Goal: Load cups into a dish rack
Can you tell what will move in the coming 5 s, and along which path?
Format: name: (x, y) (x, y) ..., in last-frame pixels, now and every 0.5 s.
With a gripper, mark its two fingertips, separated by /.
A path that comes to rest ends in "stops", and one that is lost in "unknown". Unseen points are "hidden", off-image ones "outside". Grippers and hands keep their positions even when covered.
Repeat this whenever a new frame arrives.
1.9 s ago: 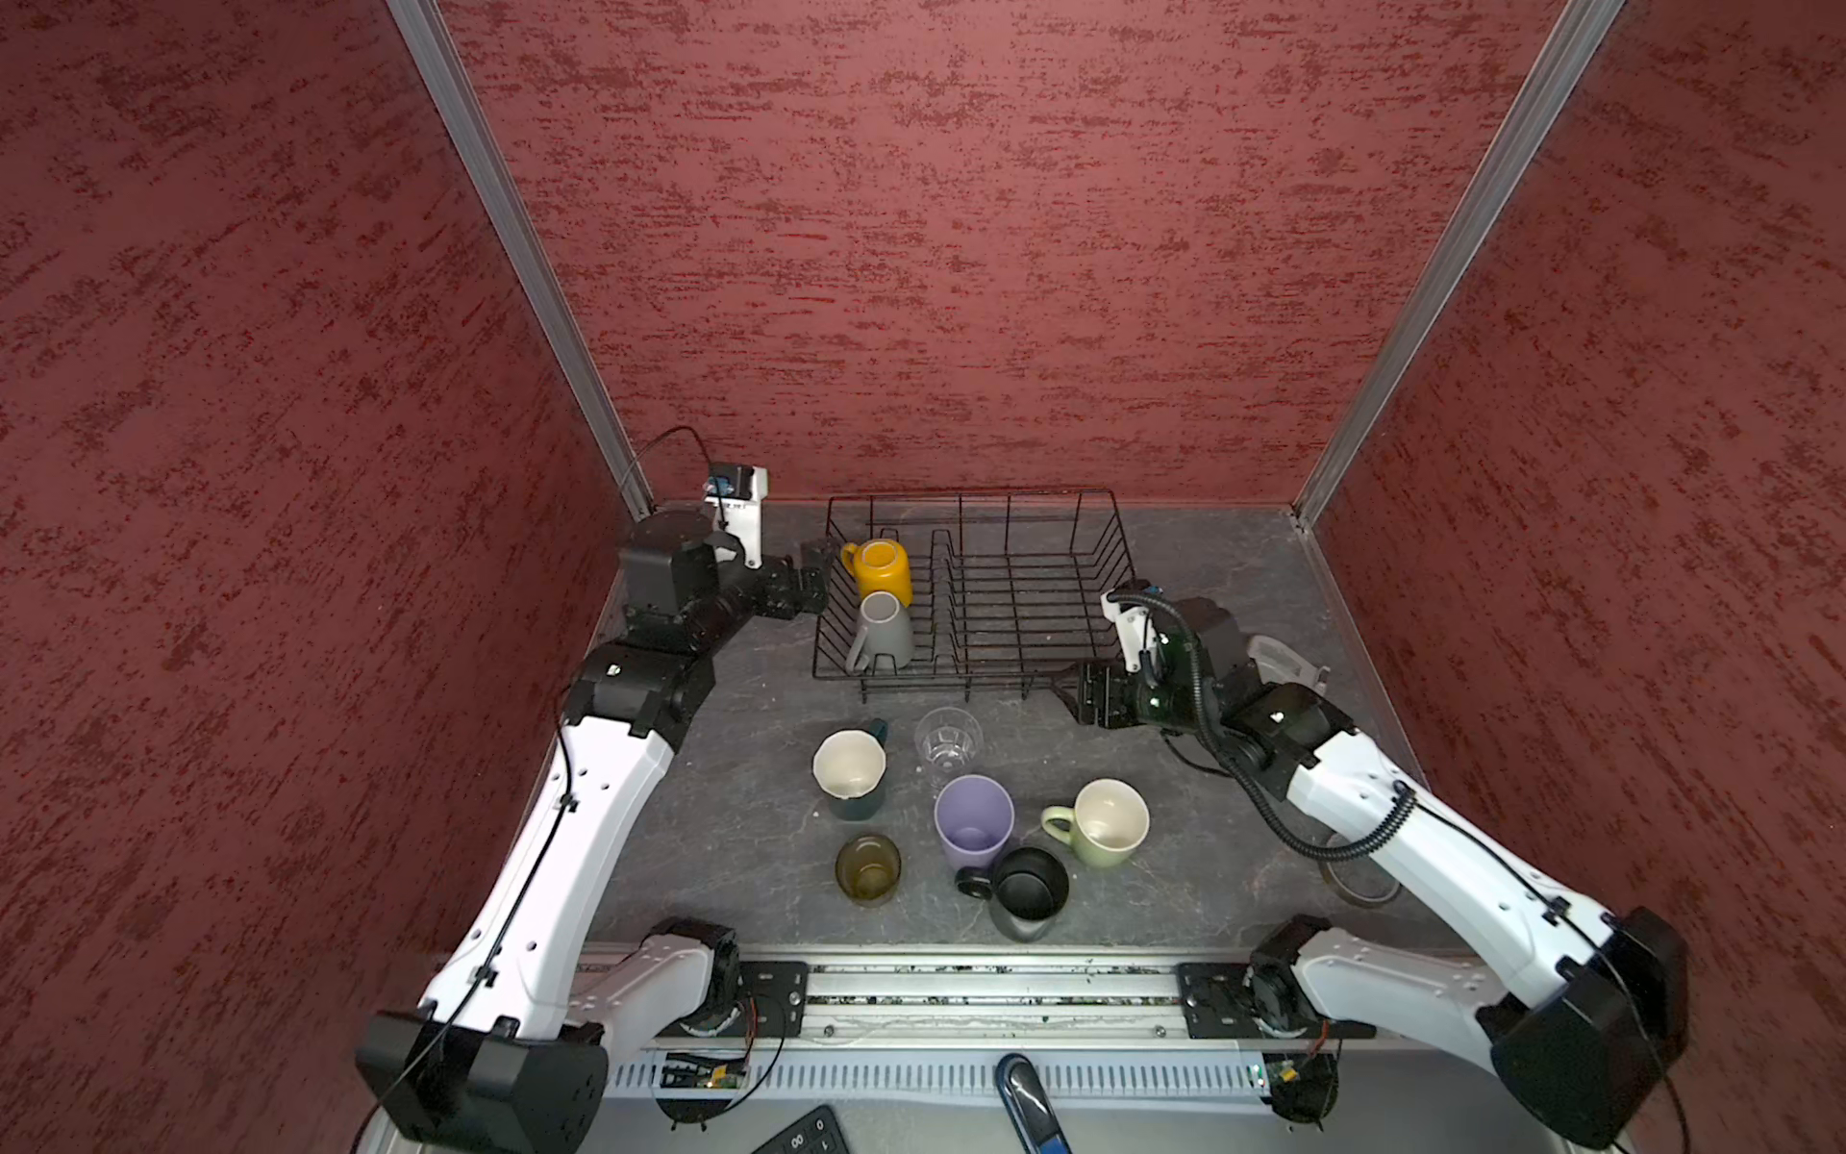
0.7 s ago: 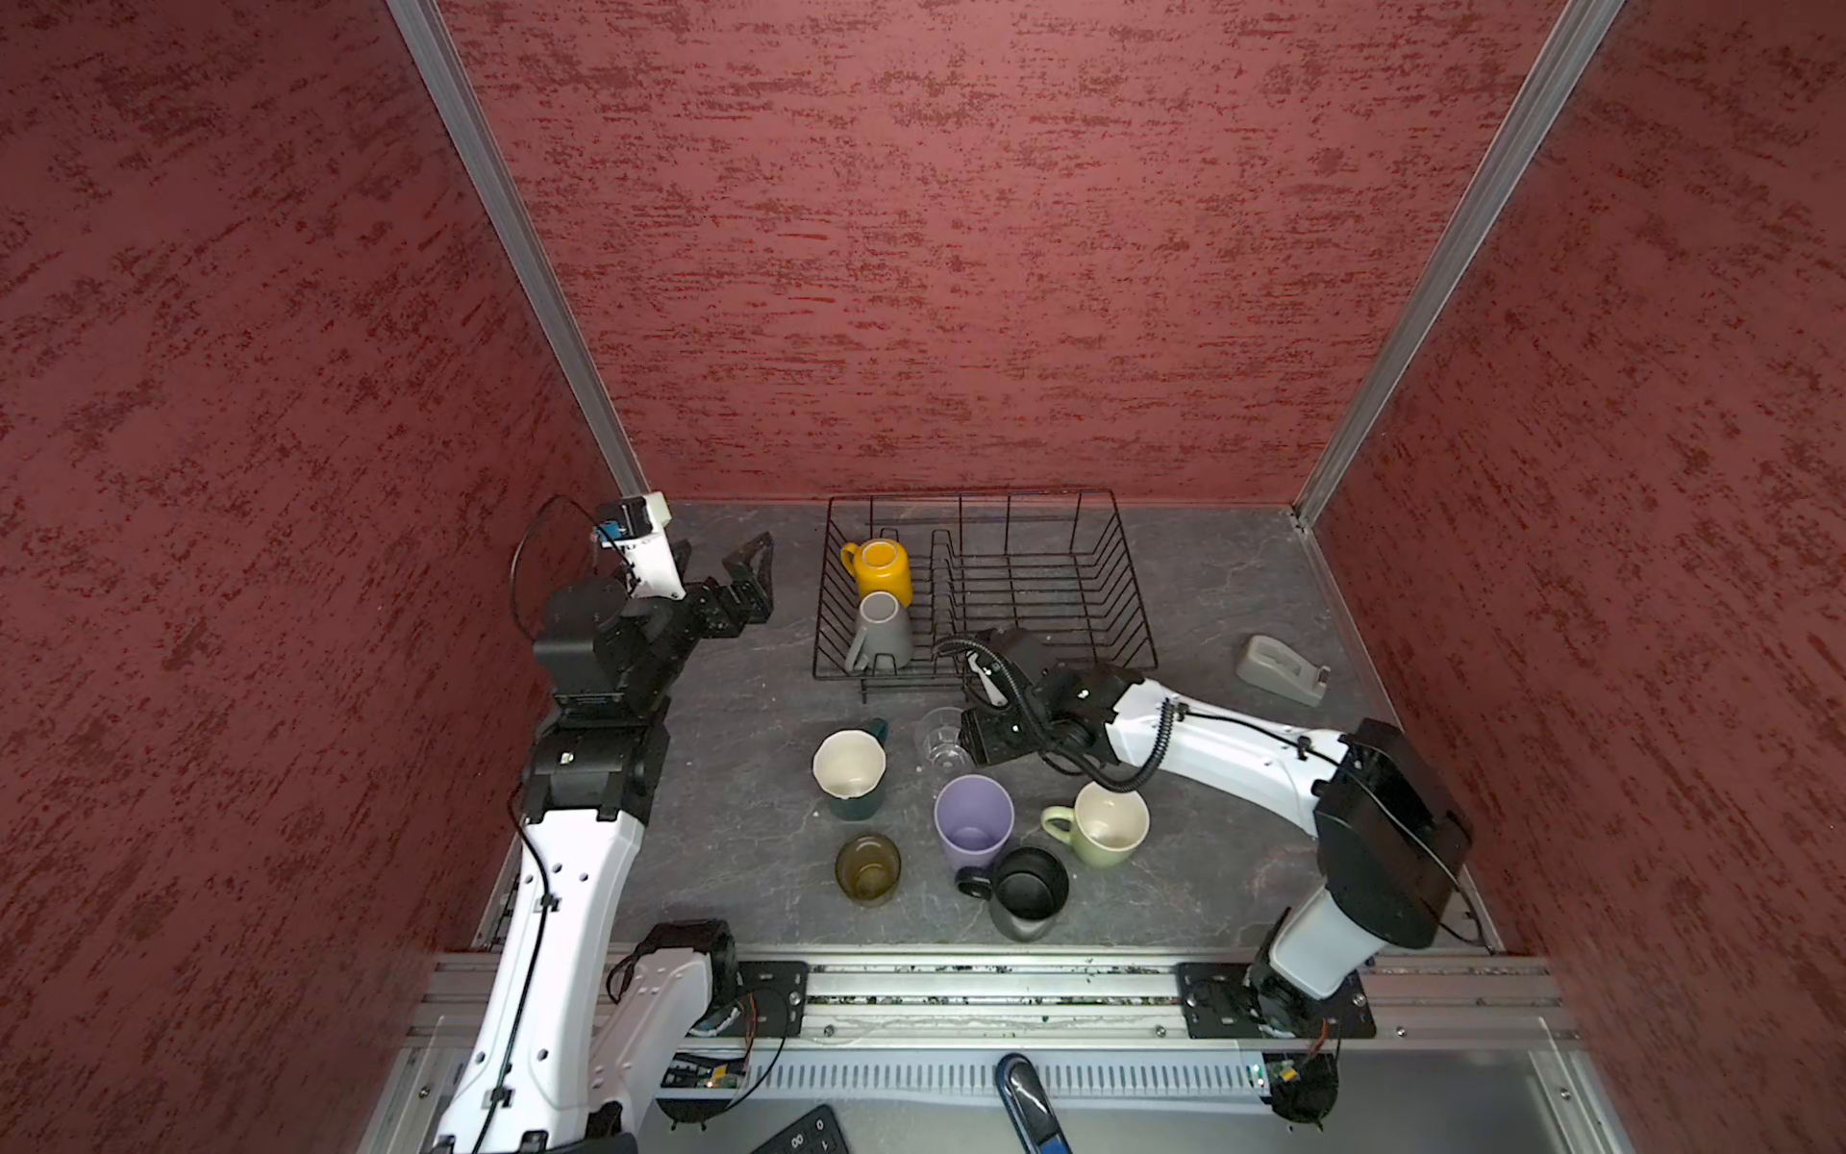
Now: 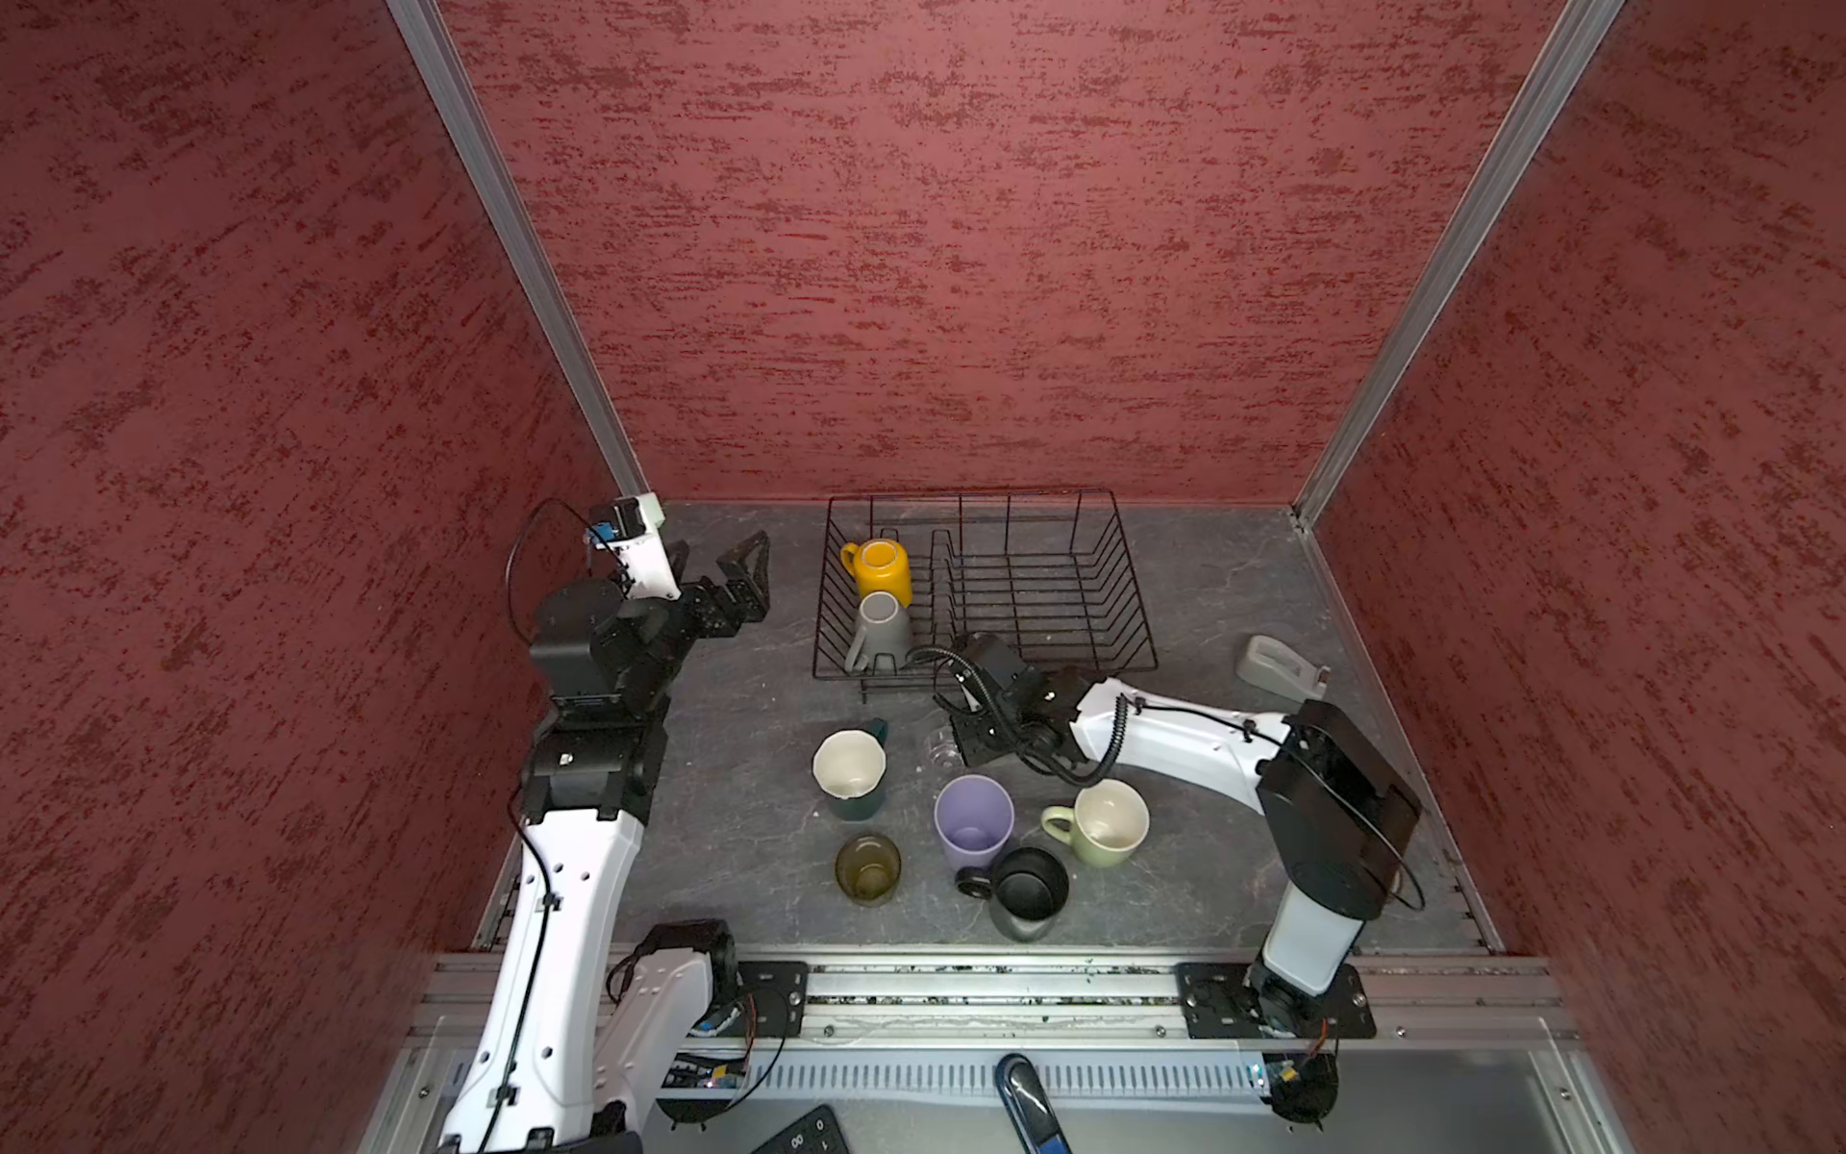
clear glass tumbler: (946, 741) (937, 731) (929, 721) (959, 673) (1010, 643) (1027, 646) (1015, 664) (994, 672) stops
robot's left gripper: (687, 544)/(763, 538) (686, 546)/(762, 539) (685, 549)/(761, 542) (717, 545)/(785, 552) (870, 596)/(911, 666) (927, 624)/(955, 702) (946, 619)/(966, 700) (973, 632)/(982, 711) stops
robot's right gripper: (957, 738)/(978, 731) (959, 728)/(963, 726) (960, 706)/(963, 705) (978, 668)/(981, 666) (1045, 644)/(1047, 644) (1054, 637)/(1054, 636) (1039, 656)/(1040, 656) (1017, 663)/(1017, 663) (1004, 662)/(1004, 661) stops

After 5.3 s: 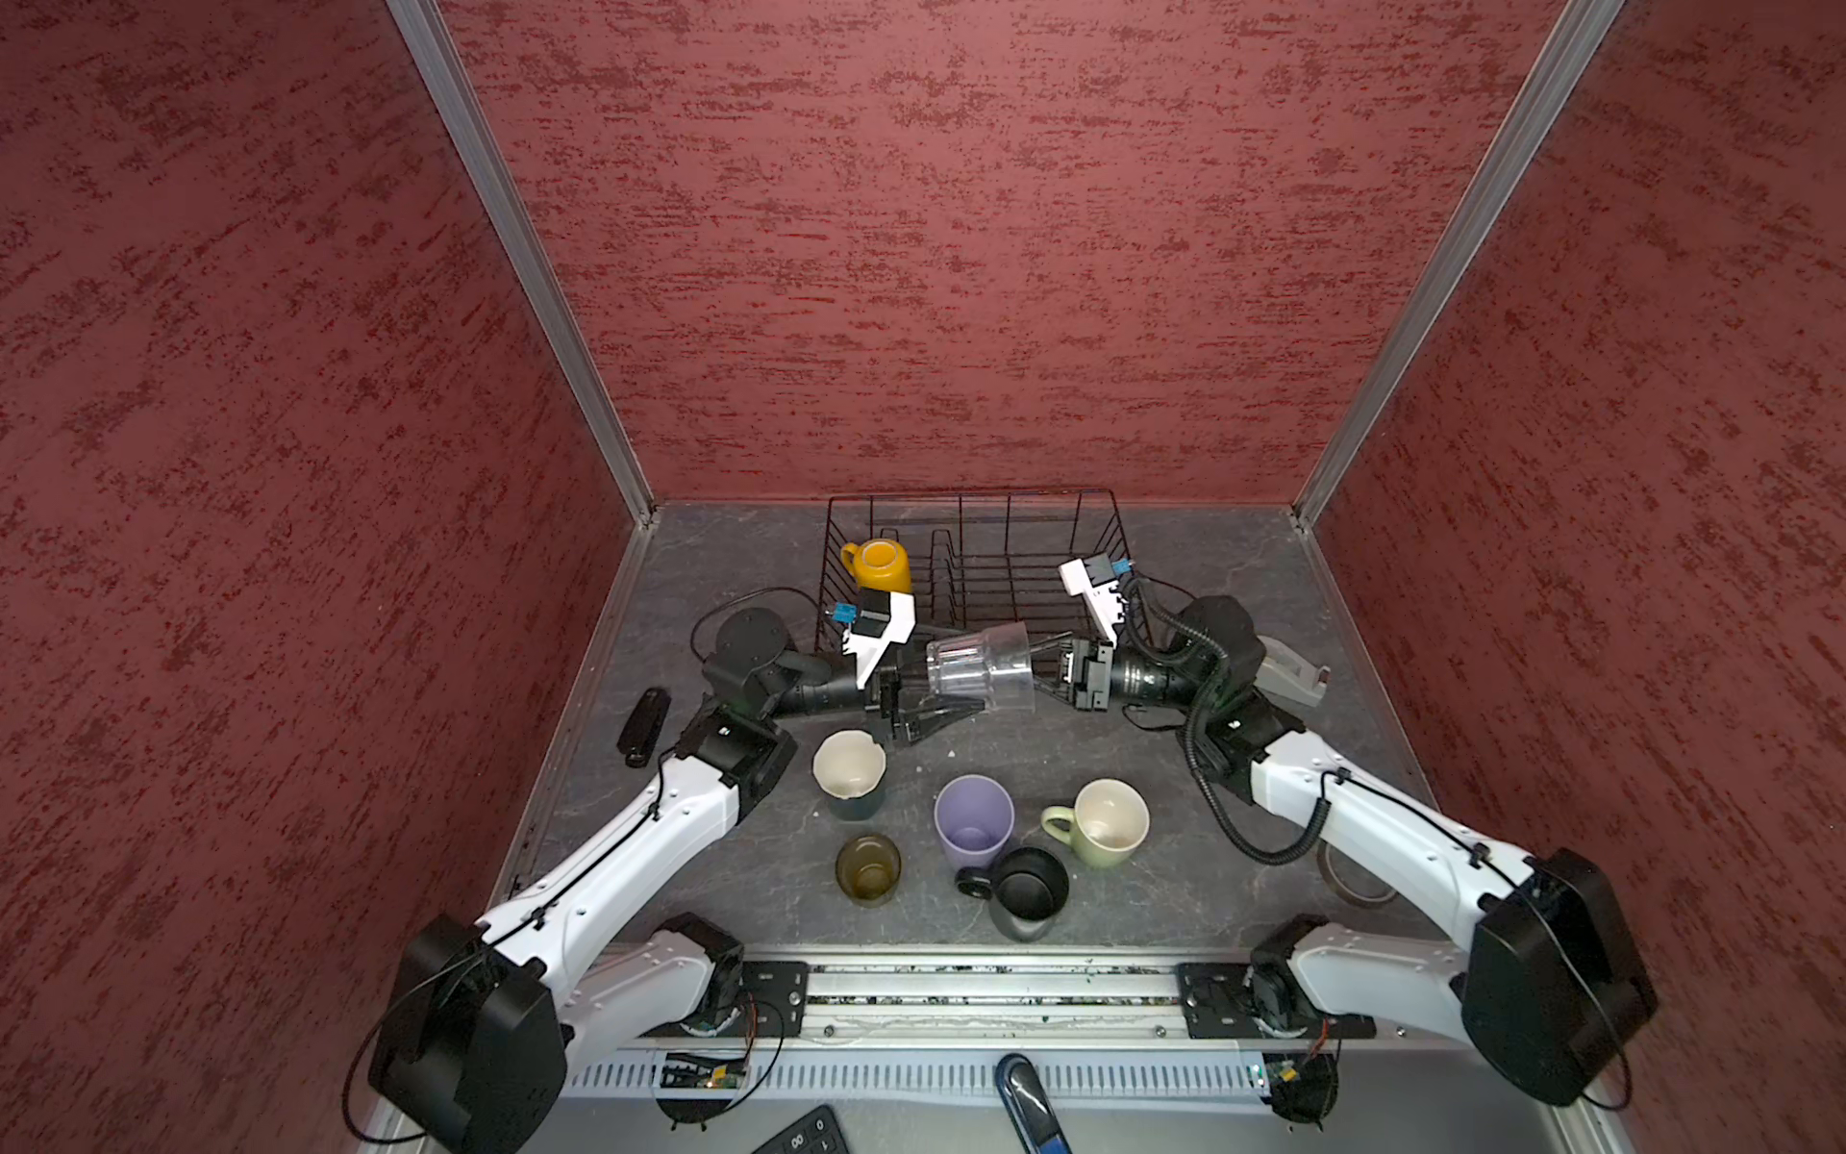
clear glass tumbler: (981, 666) (979, 662) (977, 661) (975, 661) (966, 619) (956, 549) (946, 535) (943, 546) (943, 561) stops
robot's left gripper: (975, 640)/(982, 702) (972, 632)/(983, 704) (976, 634)/(984, 699) (973, 636)/(981, 700) (951, 613)/(971, 671) (933, 517)/(976, 539) (923, 535)/(969, 540) (920, 552)/(967, 559) (919, 561)/(964, 571) stops
robot's right gripper: (998, 658)/(998, 658) (995, 653)/(995, 653) (986, 655)/(986, 654) (985, 654)/(984, 653) (1003, 637)/(1010, 637) (1100, 604)/(1143, 609) (1100, 632)/(1149, 639) (1089, 650)/(1138, 657) (1083, 660)/(1128, 667) stops

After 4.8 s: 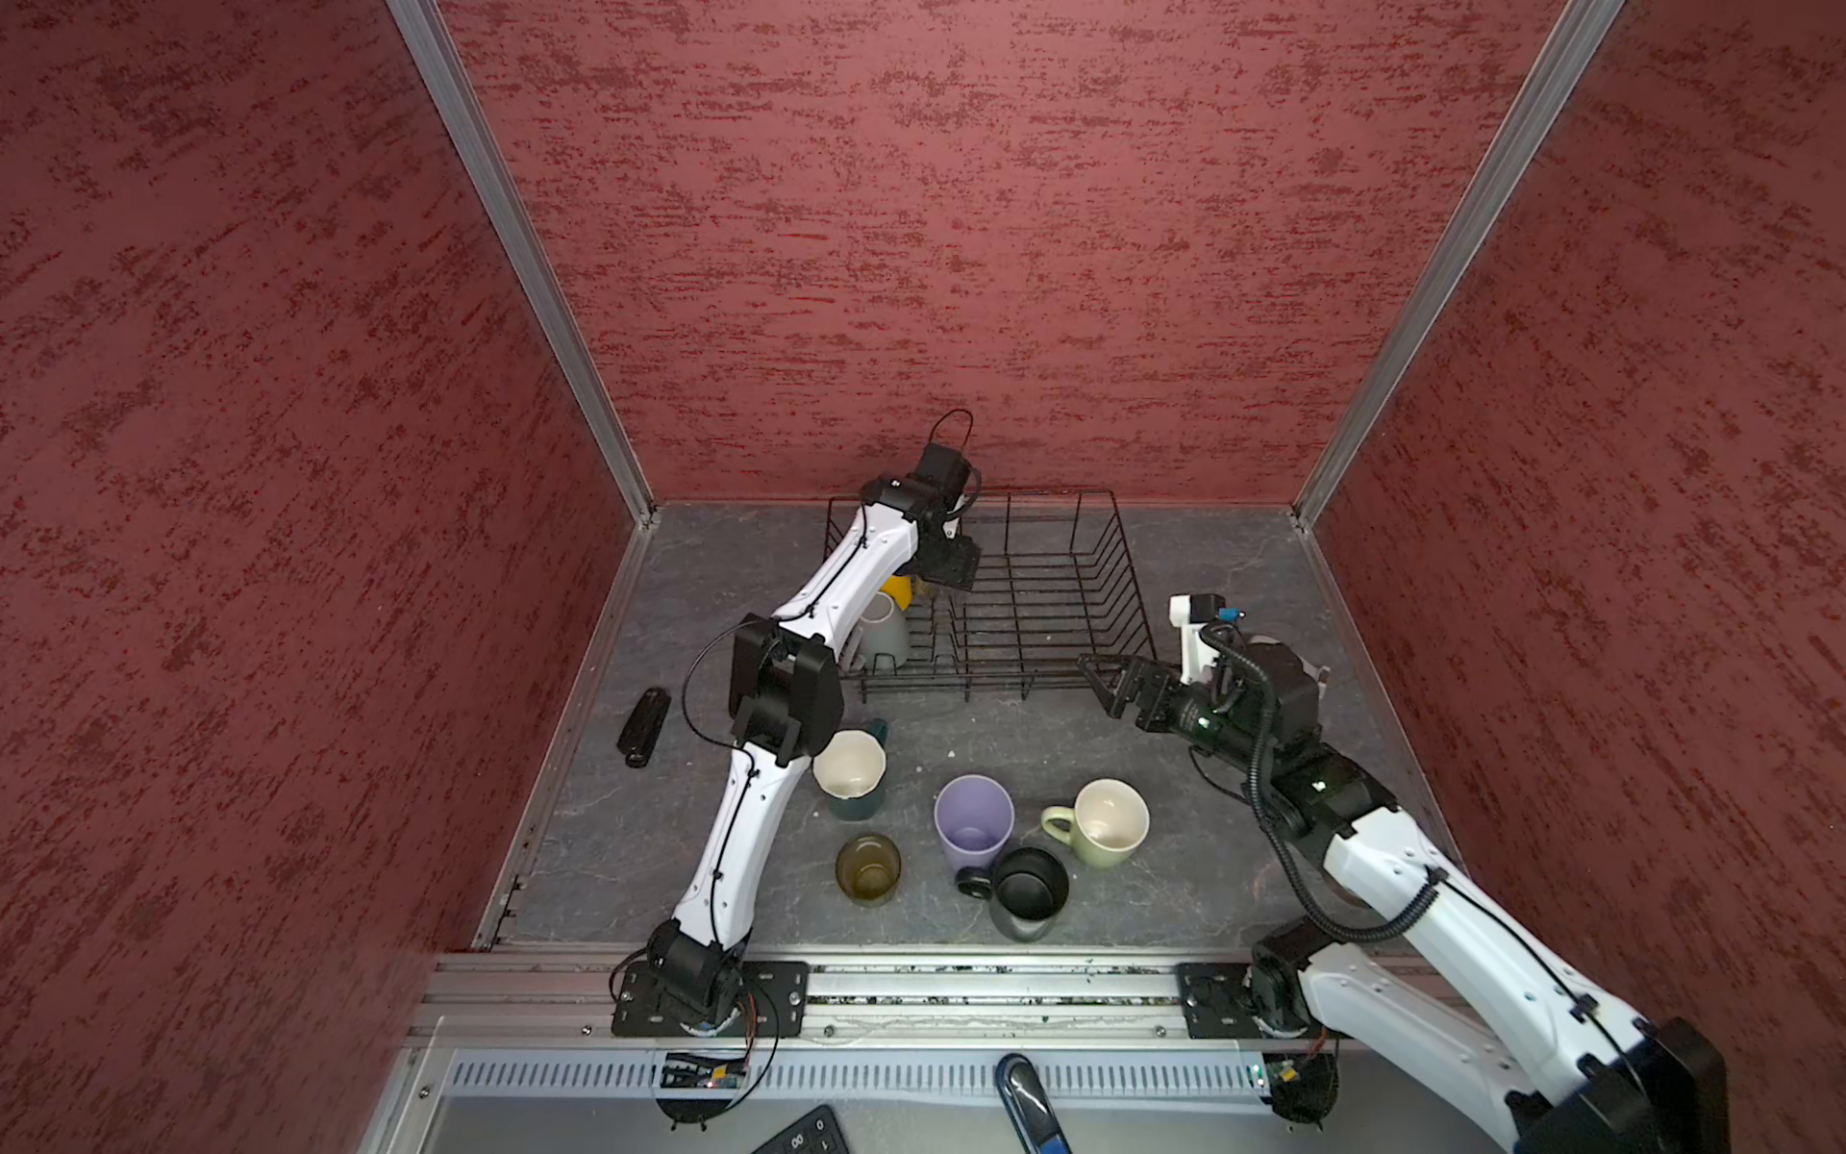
amber textured glass: (868, 868) (868, 868) (868, 868) (868, 868) (868, 868) (868, 868) (868, 868) (868, 869) (863, 866) (918, 787) (972, 708)
robot's left gripper: (918, 568)/(967, 580) (917, 564)/(970, 575) (837, 507)/(914, 519) (676, 552)/(749, 534) (651, 576)/(717, 549) (653, 576)/(719, 550) (652, 575)/(718, 549) (650, 573)/(717, 547) (649, 571)/(716, 546) (649, 576)/(714, 549) (692, 576)/(748, 559)
robot's right gripper: (1080, 660)/(1124, 668) (1080, 663)/(1124, 670) (1023, 671)/(1068, 661) (933, 754)/(977, 724) (885, 835)/(922, 802) (870, 841)/(900, 813) (868, 853)/(894, 826) (878, 856)/(893, 839) (878, 848)/(881, 845) (876, 813)/(879, 809) (964, 724)/(967, 722)

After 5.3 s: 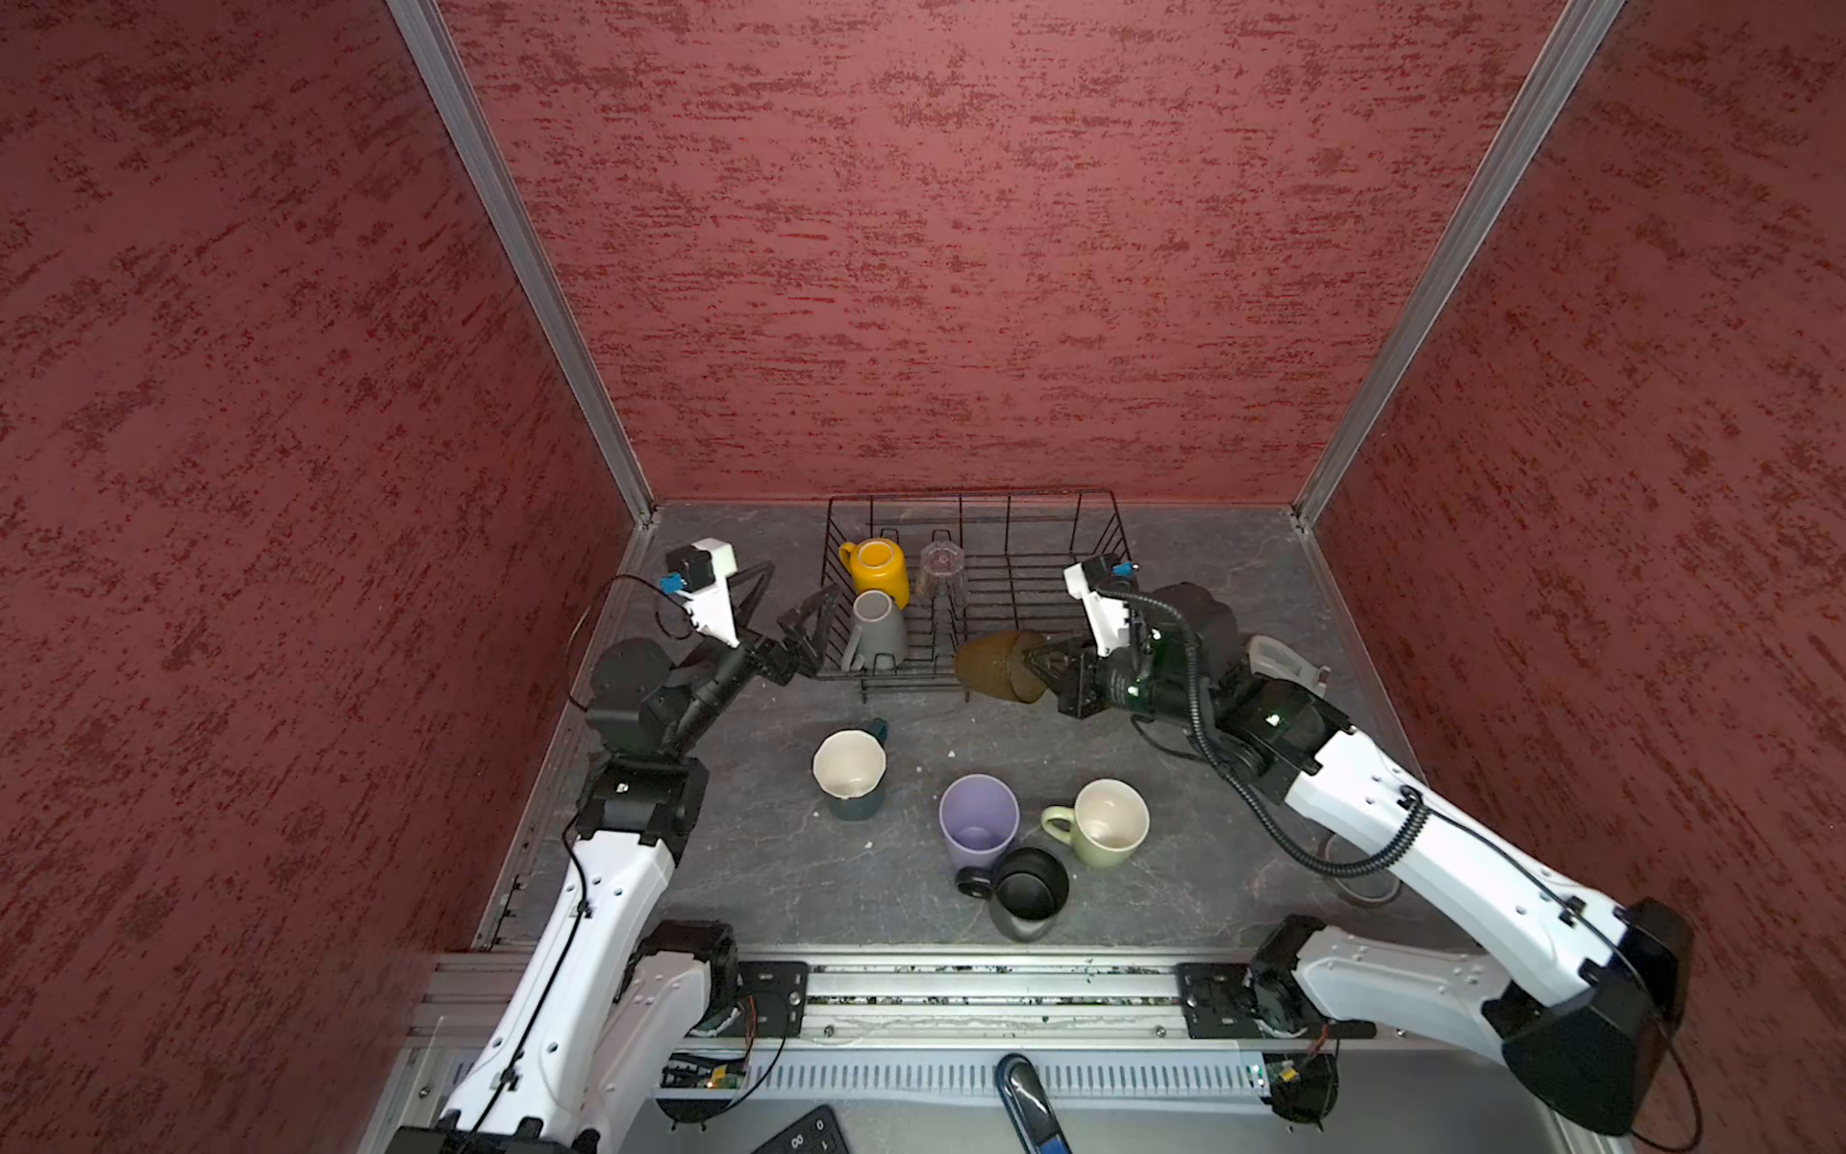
amber textured glass: (1001, 666) (1010, 649) (1001, 669) (991, 678) (986, 681) (984, 681) (983, 681) (979, 679) (970, 662) (946, 596) (937, 559)
robot's left gripper: (774, 566)/(836, 588) (908, 624)/(950, 701) (949, 626)/(979, 713) (980, 635)/(997, 717) (993, 647)/(1005, 716) (993, 637)/(1005, 716) (994, 640)/(1005, 719) (994, 647)/(1004, 714) (976, 639)/(994, 703) (940, 577)/(976, 623) (921, 551)/(965, 565)
robot's right gripper: (1023, 658)/(1026, 657) (1028, 643)/(1030, 643) (1014, 662)/(1015, 662) (1001, 672)/(1002, 671) (997, 670)/(998, 669) (992, 675)/(992, 674) (991, 674)/(991, 673) (988, 675)/(988, 674) (993, 673)/(998, 669) (1038, 637)/(1076, 639) (1063, 628)/(1111, 631)

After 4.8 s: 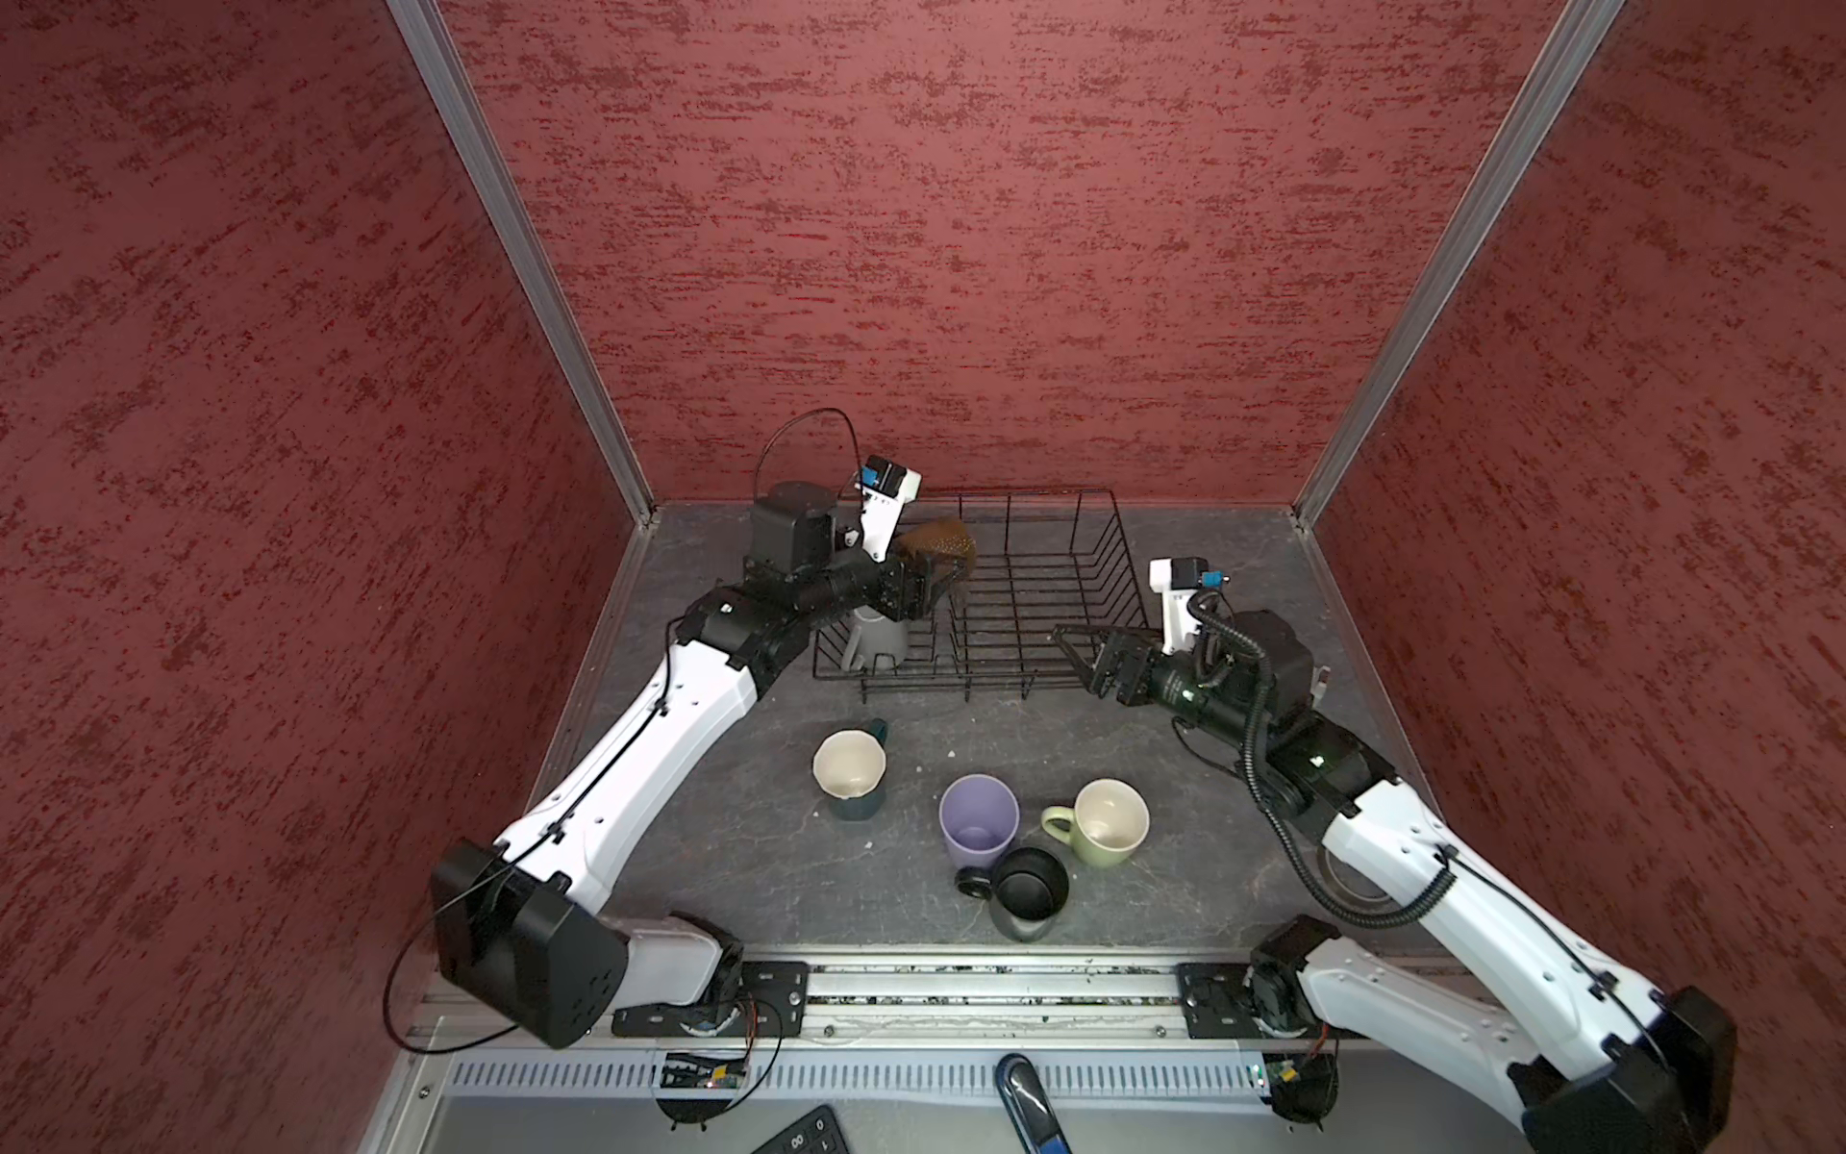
amber textured glass: (932, 557) (944, 565) (947, 583) (941, 604) (942, 619) stops
robot's left gripper: (920, 543)/(962, 565) (925, 565)/(970, 574) (927, 582)/(973, 591) (922, 596)/(966, 608) (921, 613)/(964, 625) (922, 621)/(964, 632) (917, 617)/(971, 632) (915, 581)/(978, 598) (885, 518)/(958, 538) (773, 547)/(850, 559) (741, 548)/(821, 559)
robot's right gripper: (1057, 629)/(1103, 632) (1064, 635)/(1114, 637) (1065, 646)/(1115, 647) (1063, 657)/(1113, 659) (1060, 658)/(1110, 661) (1058, 659)/(1108, 663) (1052, 663)/(1102, 668) (1058, 655)/(1110, 658) (1083, 658)/(1133, 660) (1123, 728)/(1165, 733) (1127, 819)/(1160, 824)

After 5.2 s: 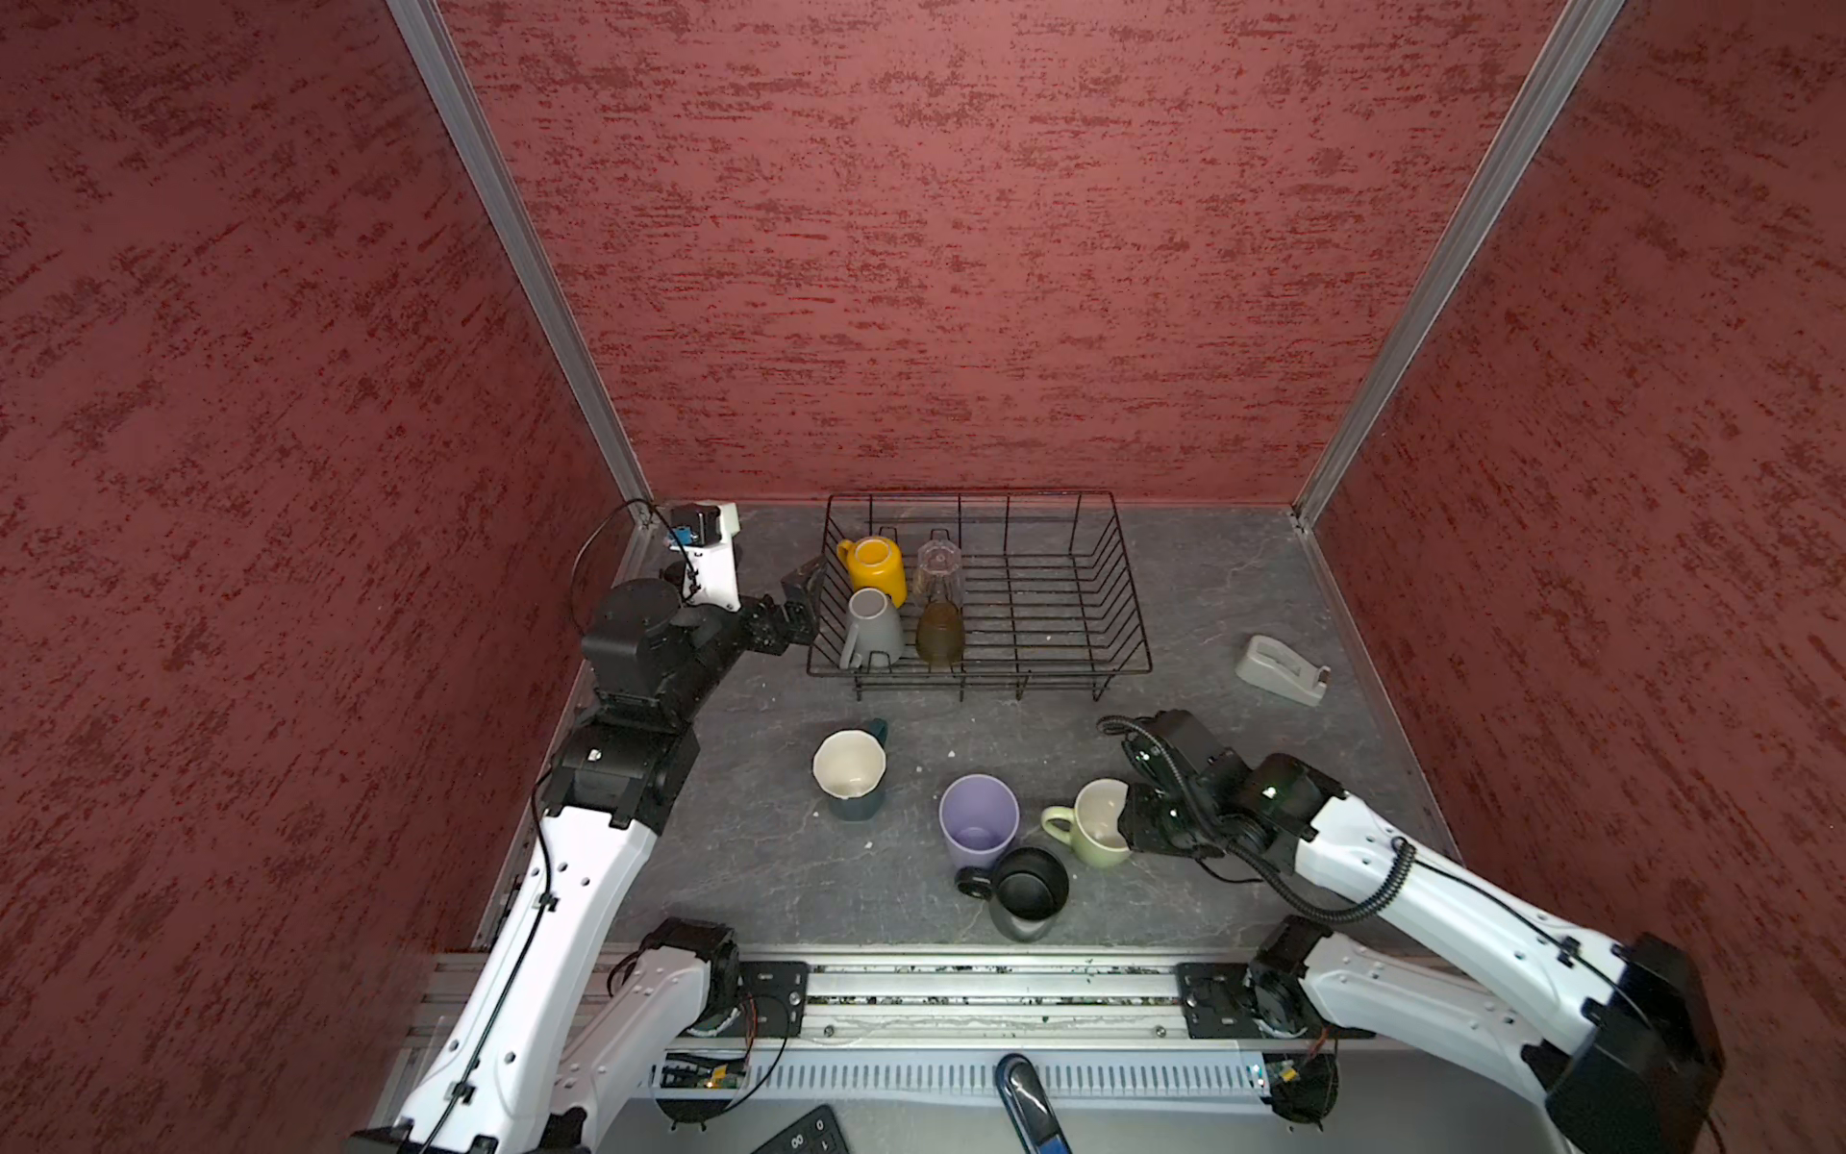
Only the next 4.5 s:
light green mug: (1102, 822) (1097, 813) (1110, 769) (1084, 727) (1046, 687) (1021, 664) (992, 690) (960, 698) stops
robot's left gripper: (742, 549)/(822, 560) (743, 550)/(823, 562) (746, 554)/(825, 566) (830, 573)/(888, 617) (932, 642)/(964, 723) (948, 644)/(974, 726) (957, 648)/(976, 735) (971, 660)/(980, 749) stops
robot's right gripper: (1119, 827)/(1148, 830) (1125, 817)/(1132, 818) (1145, 788)/(1152, 789) (1112, 688)/(1118, 688) (1049, 648)/(1052, 648) (1031, 656)/(1032, 655) (1001, 683)/(1002, 682) (967, 694)/(967, 693) stops

